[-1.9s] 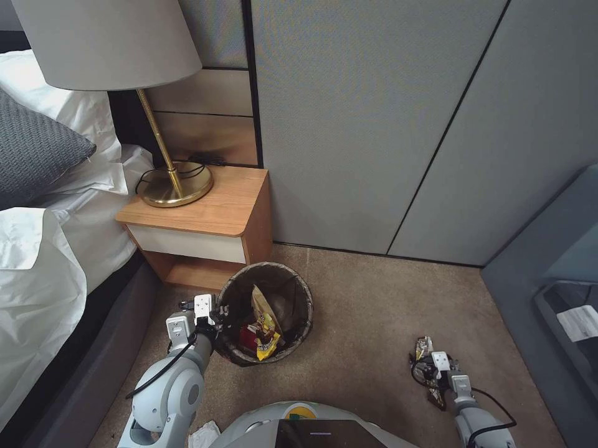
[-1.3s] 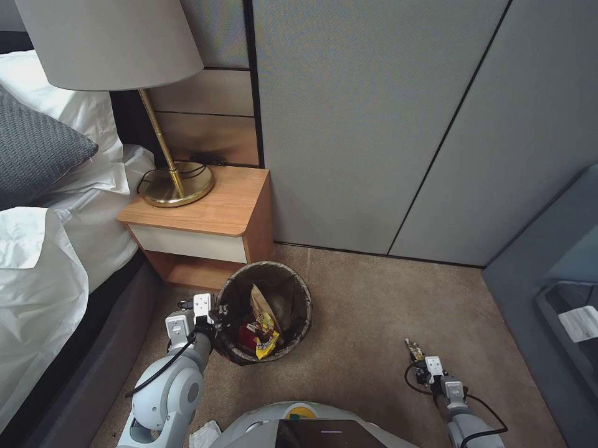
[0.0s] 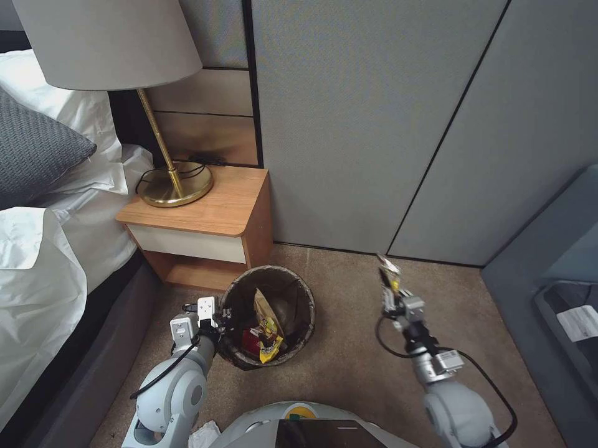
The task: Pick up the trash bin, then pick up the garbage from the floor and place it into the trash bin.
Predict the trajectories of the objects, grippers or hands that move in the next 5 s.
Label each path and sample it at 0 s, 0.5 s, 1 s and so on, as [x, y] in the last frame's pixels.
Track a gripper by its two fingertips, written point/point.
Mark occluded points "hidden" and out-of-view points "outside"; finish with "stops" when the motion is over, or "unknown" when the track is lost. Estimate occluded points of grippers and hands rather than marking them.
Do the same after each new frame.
round trash bin with dark liner: [265, 316] [272, 320] [277, 321] [277, 321] [277, 321] [275, 322] [274, 320] [271, 320] [269, 323] stops
silver and gold snack wrapper: [392, 283] [302, 266] [271, 296] [263, 309] [275, 307] [276, 312] [277, 313] [276, 313] stops
crumpled white tissue: [205, 439] [205, 439] [205, 439] [205, 439] [205, 439] [205, 439] [205, 439] [205, 439] [205, 438] [209, 436] [223, 424]
robot's right gripper: [382, 271]/[382, 271] [290, 262]/[290, 262] [257, 295]/[257, 295] [259, 294]/[246, 307] [273, 284]/[242, 315] [289, 263]/[255, 293] [330, 236]/[290, 255] [406, 215]/[361, 222] [412, 252]/[371, 256] [406, 248]/[366, 252] [403, 243]/[362, 249]

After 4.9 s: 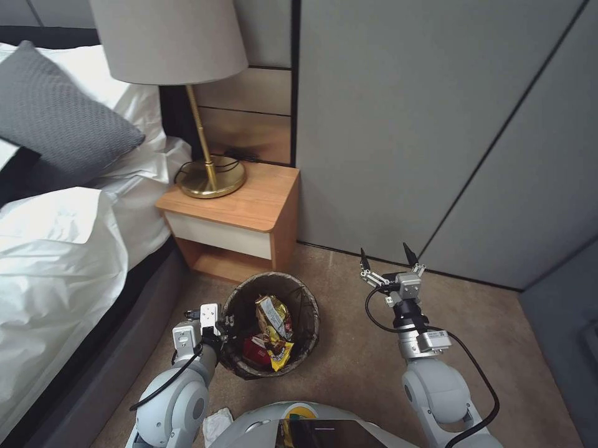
crumpled white tissue: [218, 427] [242, 410] [267, 401] [292, 392] [319, 395] [341, 404] [343, 405] [344, 406] [344, 405] [340, 384] [337, 367]
crushed red paper bowl: hidden hidden hidden [212, 439] [231, 416] [254, 399] [256, 399] [257, 399] [257, 398] [259, 380] [259, 367]
robot's right gripper: [403, 245]/[363, 249] [401, 241]/[360, 246] [398, 239]/[358, 245] [408, 266]/[365, 272] [400, 264]/[358, 271] [393, 270]/[353, 279] [384, 279]/[347, 291] [381, 272]/[343, 284] [381, 267]/[342, 278] stops

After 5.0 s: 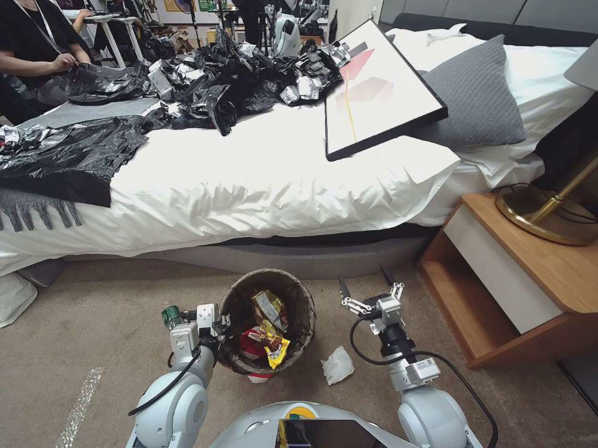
robot's right gripper: [378, 264]/[340, 276] [373, 263]/[335, 275] [360, 284]/[330, 301] [362, 337]/[336, 359] [356, 343]/[332, 365] [353, 348]/[330, 370] [349, 358]/[326, 380] [345, 361]/[324, 381] [337, 366]/[326, 378] [334, 370]/[332, 372] [334, 367]/[334, 367]

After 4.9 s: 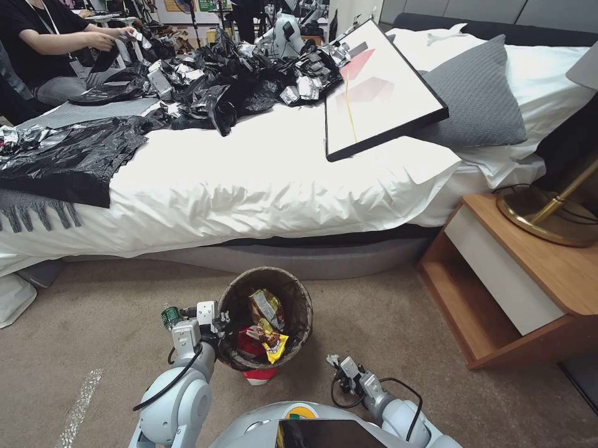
crumpled white tissue: [335, 365] [319, 325] [302, 284] [277, 300] [261, 313] [257, 321] [254, 329] hidden hidden hidden hidden
robot's right gripper: [334, 369]/[334, 370] [329, 321]/[329, 321] [307, 272]/[307, 272] [267, 303]/[267, 304] [265, 307]/[256, 318] [272, 298]/[247, 330] [283, 288]/[251, 320] [340, 252]/[301, 267] [362, 268]/[324, 277] stops

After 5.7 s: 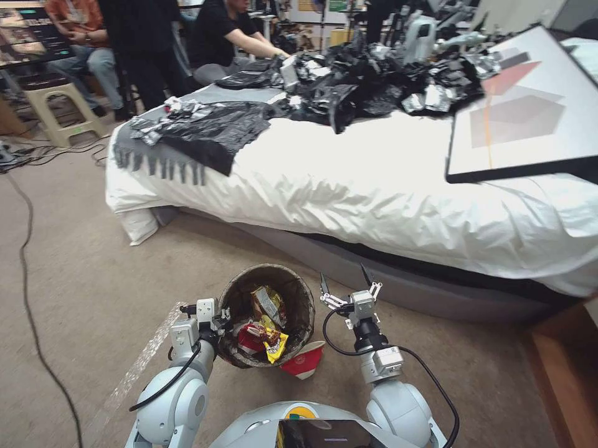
crushed red paper bowl: [302, 360] [325, 364] [325, 364] [325, 364] [325, 364] [325, 364] [325, 364] [325, 363] [324, 362] [323, 342] [324, 311]
robot's right gripper: [359, 266]/[321, 275] [360, 266]/[323, 274] [367, 267]/[331, 279] [355, 315]/[347, 352] [357, 342]/[358, 381] [346, 336]/[347, 373] [335, 333]/[335, 369] [329, 339]/[329, 374] [323, 351]/[322, 367] [326, 358]/[326, 358] [324, 340]/[324, 340]

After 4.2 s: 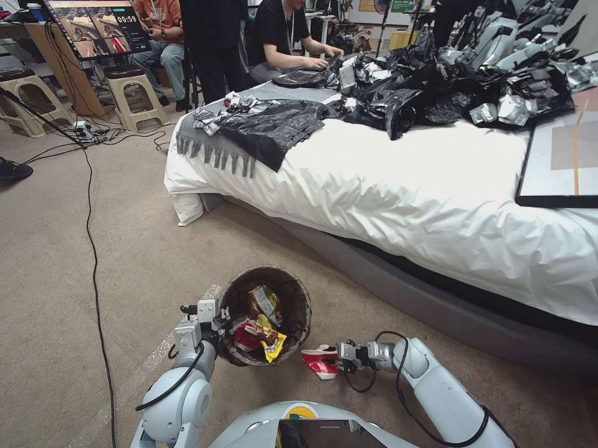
crushed red paper bowl: [323, 361] [324, 330] [324, 298] [323, 265] [288, 264] [261, 287] [255, 300] [253, 306] [255, 312] [259, 318] [262, 319]
robot's right gripper: [324, 355]/[324, 364] [326, 356]/[326, 357] [323, 320]/[323, 321] [327, 264]/[327, 265] [293, 261]/[293, 261] [261, 298]/[261, 298] [261, 302]/[260, 302] [269, 288]/[254, 310] [279, 279]/[253, 320] [286, 267]/[258, 303] [302, 240]/[269, 271]

